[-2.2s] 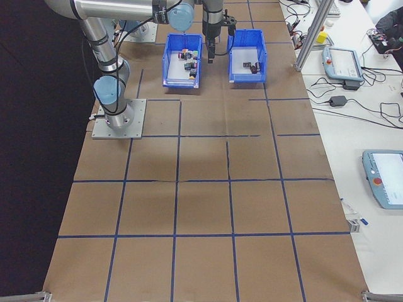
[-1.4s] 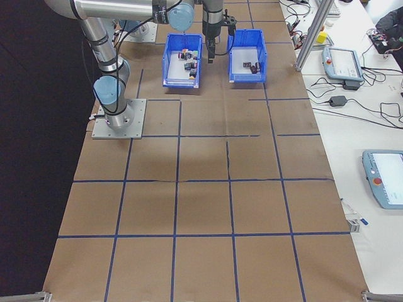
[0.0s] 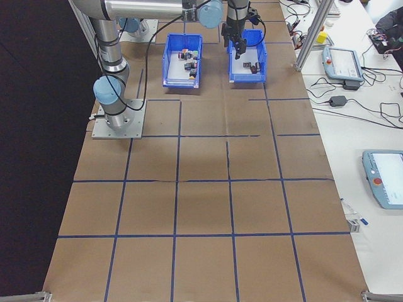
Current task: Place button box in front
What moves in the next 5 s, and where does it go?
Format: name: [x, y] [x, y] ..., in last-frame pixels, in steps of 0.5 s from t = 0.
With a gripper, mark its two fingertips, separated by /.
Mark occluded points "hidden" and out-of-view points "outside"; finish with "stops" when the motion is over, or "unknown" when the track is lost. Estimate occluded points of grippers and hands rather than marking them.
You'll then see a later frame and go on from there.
blue bin with colored buttons: [183, 60] [183, 60] [183, 60] [183, 60] [183, 60] [183, 60] [183, 60] [183, 60] [186, 57] [188, 55] [200, 52]
blue bin with black parts: [247, 56] [247, 56] [247, 56] [247, 56] [247, 56] [247, 56] [247, 56] [249, 57] [260, 65] [270, 73] [272, 81]
right gripper: [238, 59]/[227, 47] [245, 54]/[229, 47] [251, 48]/[231, 46] [245, 42]/[226, 41] [239, 35]/[221, 37] [236, 39]/[224, 40] [234, 44]/[227, 44] [235, 49]/[232, 49] [245, 54]/[242, 54] [255, 59]/[251, 59] [255, 67]/[252, 67]
left gripper: outside outside outside outside [173, 33]/[156, 33] [175, 36]/[157, 36] [176, 40]/[159, 40] [177, 43]/[161, 43] [177, 42]/[165, 43] [176, 42]/[170, 42] [186, 40]/[183, 40]

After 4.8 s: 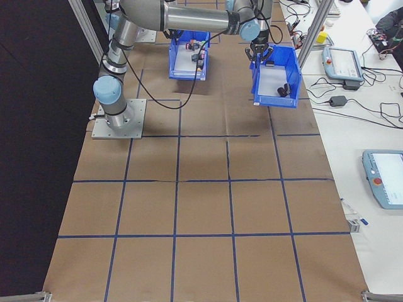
blue bin with colored buttons: [190, 53] [213, 51] [237, 48] [253, 48] [251, 52] [249, 56] stops
blue bin with black parts: [276, 77] [266, 87] [255, 97] [245, 104] [235, 104] [225, 105] [213, 99] [202, 92] [198, 83] [196, 74] [196, 71]
right gripper: [260, 62]/[257, 62] [249, 73]/[246, 73] [237, 84]/[234, 84] [226, 91]/[223, 91] [216, 92]/[214, 92] [206, 93]/[204, 93] [195, 87]/[193, 87] [184, 79]/[182, 79] [181, 72]/[179, 72] [179, 64]/[177, 64] [180, 61]/[178, 61]
left gripper: [176, 42]/[173, 42] [199, 38]/[195, 38] [221, 34]/[218, 34] [238, 31]/[234, 31] [238, 29]/[229, 30] [238, 27]/[225, 28] outside outside outside outside outside

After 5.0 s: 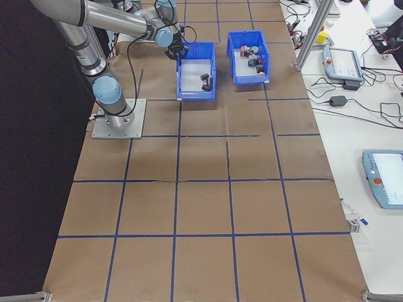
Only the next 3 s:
right gripper: [180, 61]/[178, 61] [180, 59]/[177, 59] [185, 55]/[176, 56] [191, 51]/[175, 53] [198, 54]/[184, 53] [204, 58]/[196, 55] [211, 63]/[209, 57]

